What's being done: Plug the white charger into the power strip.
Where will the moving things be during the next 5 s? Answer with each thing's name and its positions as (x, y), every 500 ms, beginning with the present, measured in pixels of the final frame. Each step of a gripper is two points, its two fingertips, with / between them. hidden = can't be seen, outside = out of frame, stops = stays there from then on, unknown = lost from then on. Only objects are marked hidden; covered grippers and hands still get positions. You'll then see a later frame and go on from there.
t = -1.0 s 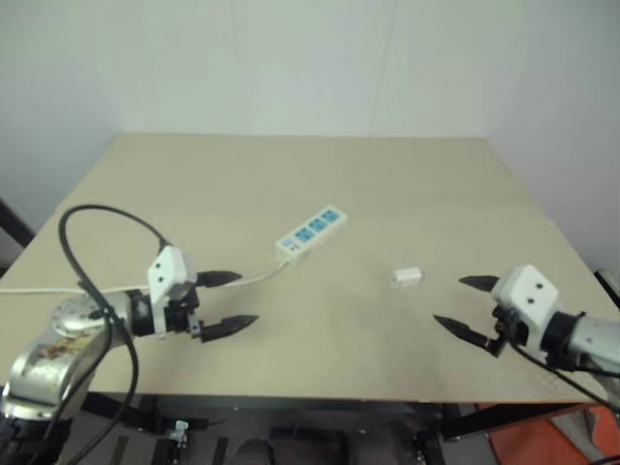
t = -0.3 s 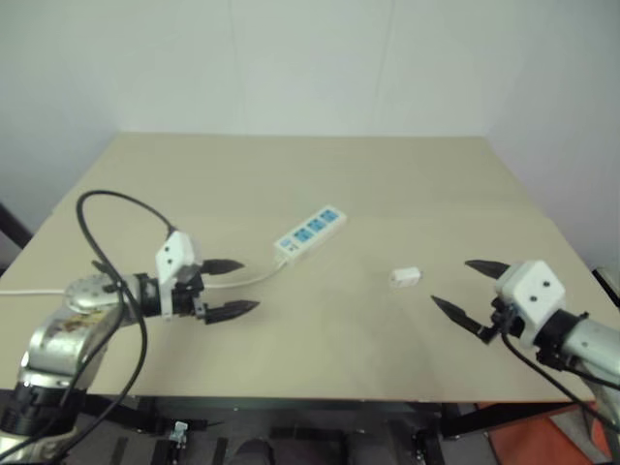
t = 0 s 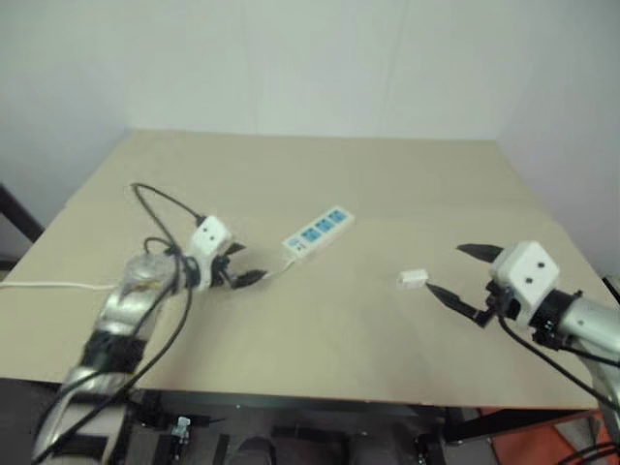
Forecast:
white power strip with blue sockets: (319, 233) (318, 244) (319, 265) (324, 274) (326, 275) (331, 284) (337, 318) (344, 339) stops
white charger: (414, 279) (411, 279) (411, 279) (415, 280) (415, 281) (414, 282) (413, 281) (415, 281) (414, 281) (410, 277) (348, 279)
left gripper: (246, 247)/(268, 272) (272, 273)/(282, 284) (268, 286)/(279, 303) (271, 270)/(291, 303) (293, 264)/(310, 295) (305, 273)/(318, 302) (311, 299)/(316, 334) (319, 314)/(319, 353) stops
right gripper: (456, 247)/(425, 284) (446, 246)/(417, 285) (443, 248)/(414, 287) (441, 247)/(412, 287) (438, 245)/(409, 286) (433, 245)/(406, 286) (415, 247)/(403, 286) (406, 264)/(409, 300) (394, 268)/(398, 302) (394, 274)/(395, 289) (335, 264)/(330, 276)

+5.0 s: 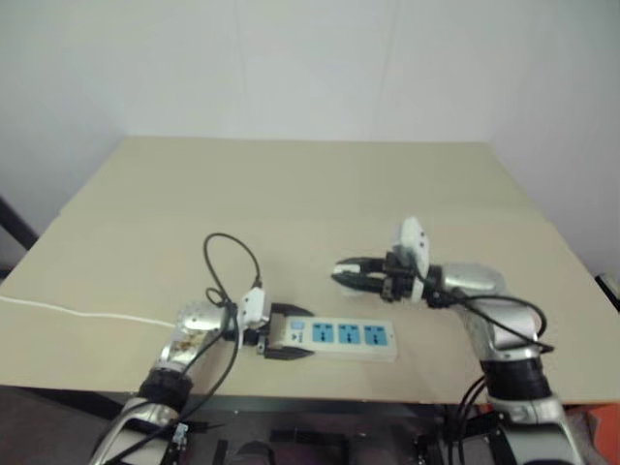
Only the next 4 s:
white charger: (348, 279) (326, 302) (317, 313) (320, 318) (322, 321) (315, 323) (319, 324) stops
left gripper: (315, 314)/(315, 353) (313, 315)/(313, 353) (312, 315)/(313, 353) (312, 315)/(312, 354) (310, 317)/(311, 356) (305, 317)/(306, 357) (307, 316)/(308, 360) (268, 286)/(272, 332) (219, 274)/(225, 320)
right gripper: (335, 264)/(330, 276) (313, 286)/(308, 298) (305, 297)/(300, 310) (310, 301)/(305, 316) (311, 306)/(307, 322) (305, 309)/(303, 330) (321, 309)/(315, 350) (377, 289)/(370, 328) (427, 280)/(420, 321)

